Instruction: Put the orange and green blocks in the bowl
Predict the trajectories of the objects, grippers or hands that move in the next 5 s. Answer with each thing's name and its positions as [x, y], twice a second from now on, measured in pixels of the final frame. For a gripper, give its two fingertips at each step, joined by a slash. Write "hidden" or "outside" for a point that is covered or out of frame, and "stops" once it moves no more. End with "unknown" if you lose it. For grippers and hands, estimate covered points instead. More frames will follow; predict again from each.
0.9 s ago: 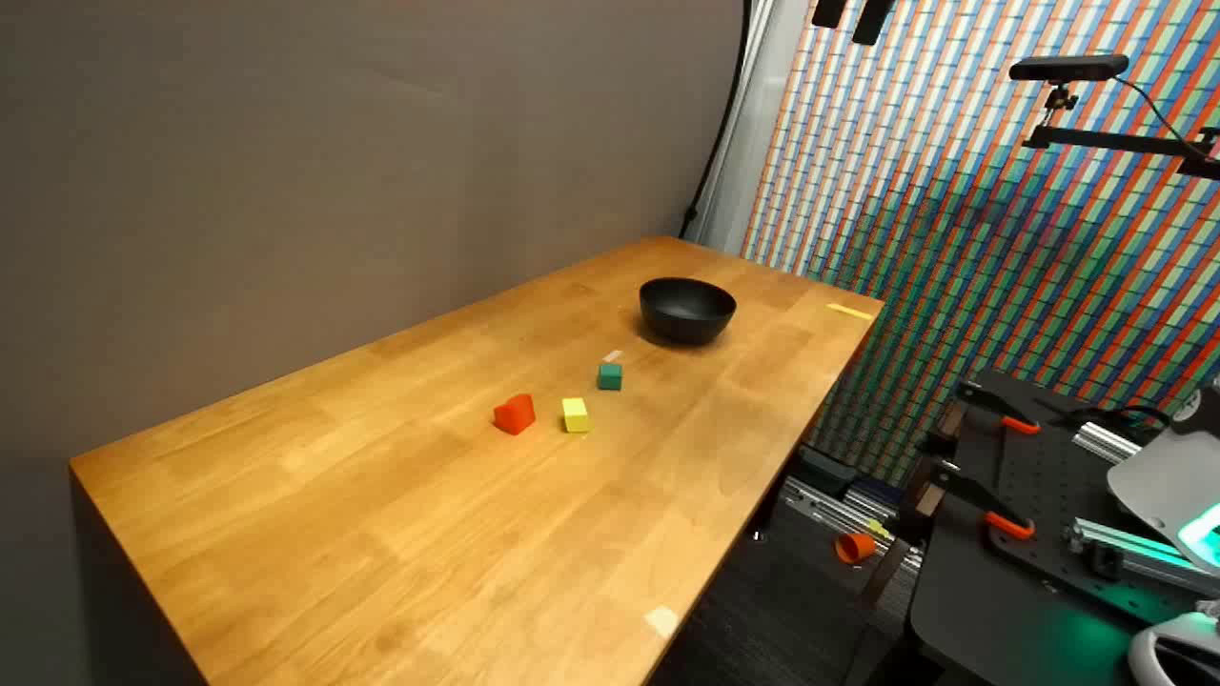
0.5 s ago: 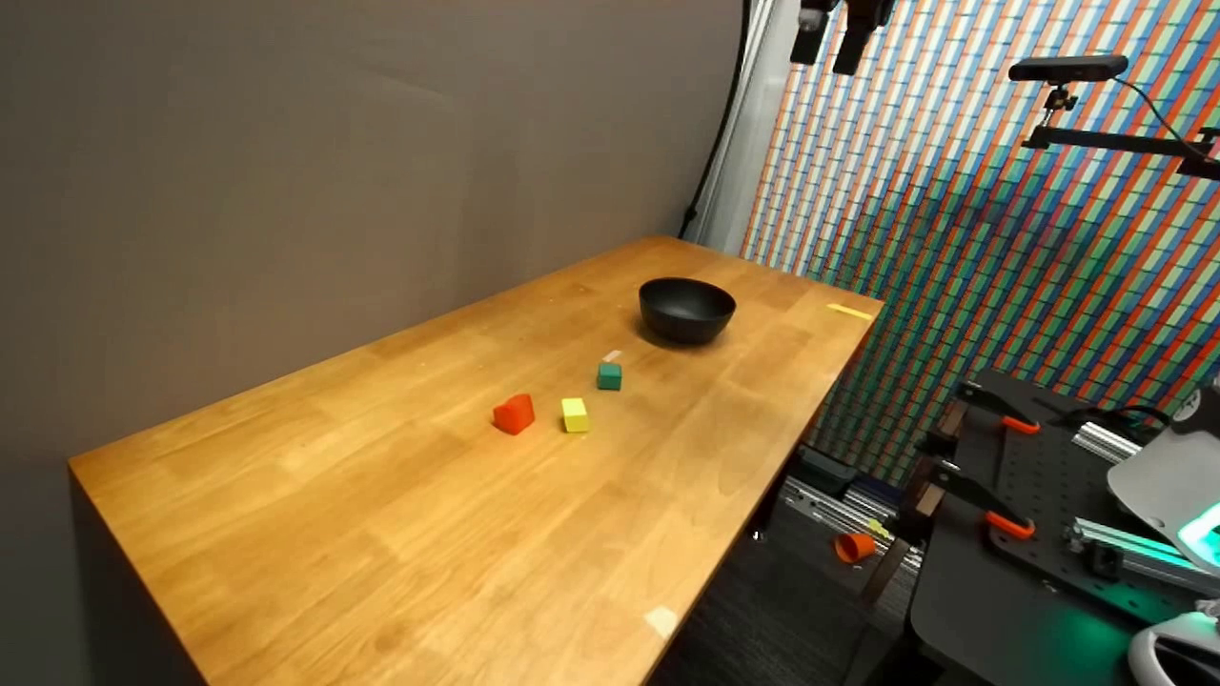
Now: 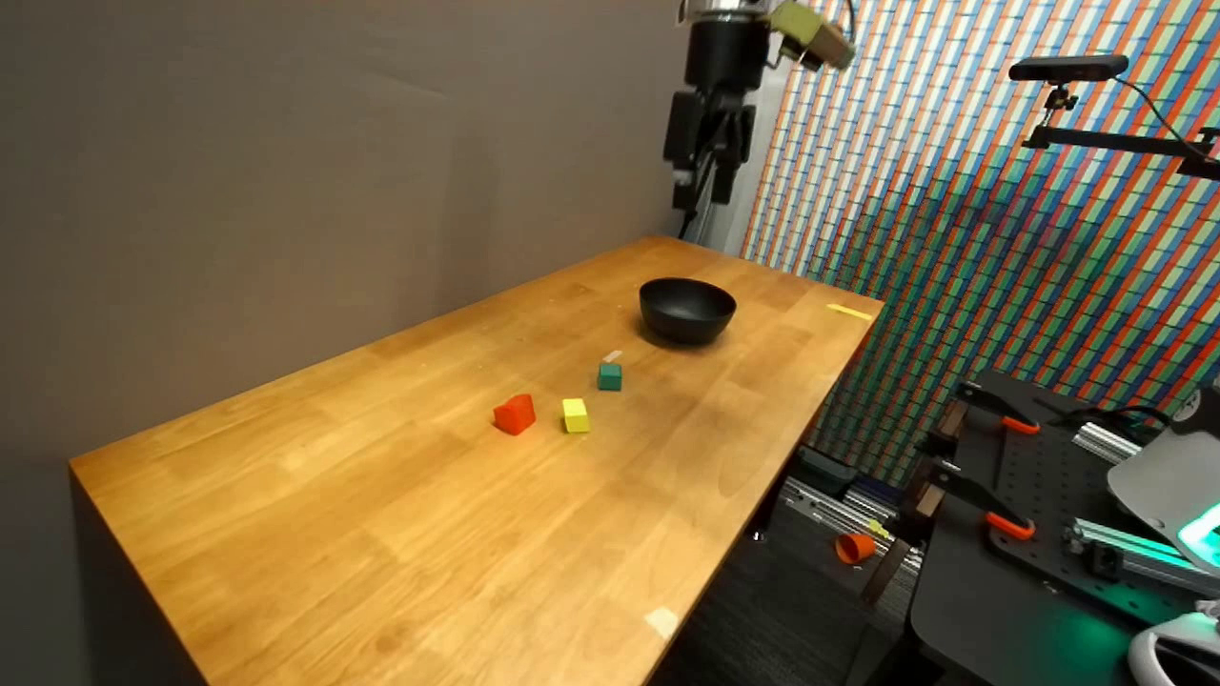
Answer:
orange block: [515, 414] [515, 414] [515, 414] [515, 414] [526, 408] [561, 329] [593, 261] [613, 244] [652, 241] [705, 261] [760, 288]
gripper: [719, 200]/[685, 206] [612, 303]/[584, 319] [559, 376]/[530, 401] [529, 390]/[500, 424] [537, 404]/[521, 424] [574, 325]/[557, 342] [605, 265]/[584, 274] [627, 250]/[602, 255] [665, 247]/[638, 252] [721, 272]/[694, 275] [795, 305]/[770, 308]

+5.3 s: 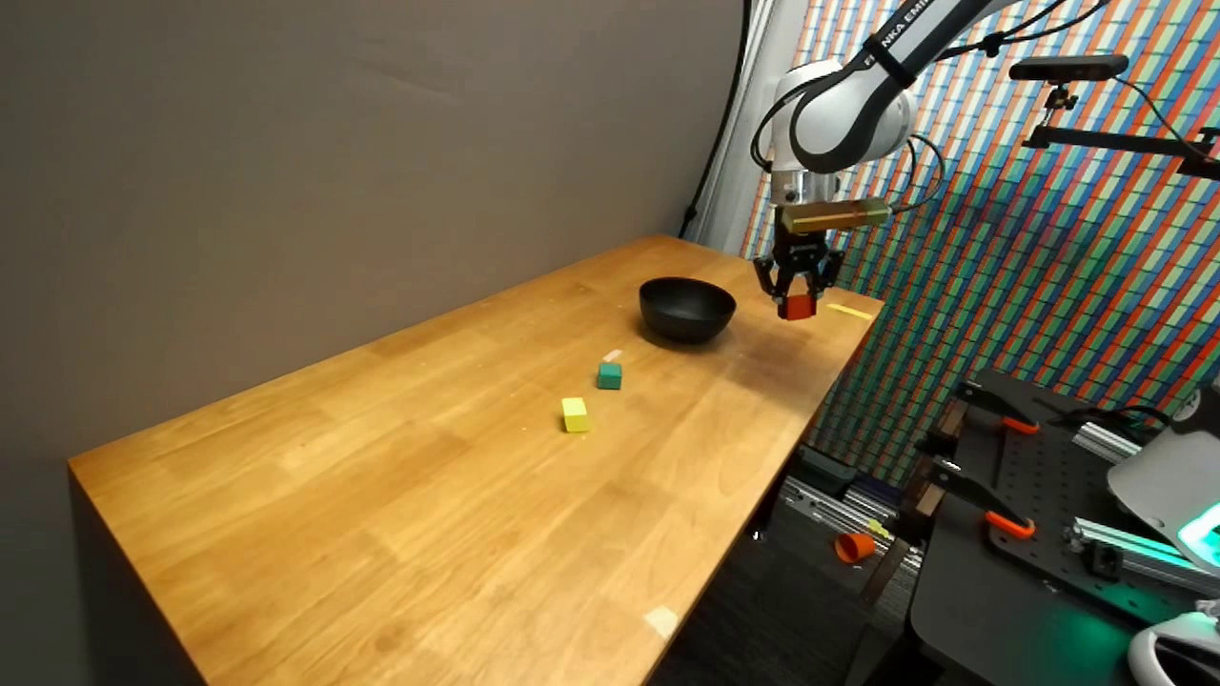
orange block: [797, 307] [745, 273] [702, 299] [694, 322] stops
green block: [610, 377] [610, 377] [610, 377] [610, 377] [610, 377] [607, 373] [612, 372] [616, 358] [627, 326] [659, 290] [673, 314]
gripper: [809, 315]/[784, 319] [757, 282]/[735, 287] [723, 268]/[694, 275] [683, 291]/[642, 293] [662, 348]/[621, 360] [642, 348]/[606, 372] [623, 357]/[598, 375] [628, 366]/[604, 383] [633, 321]/[616, 330] [683, 276]/[660, 285] [718, 265]/[672, 280]

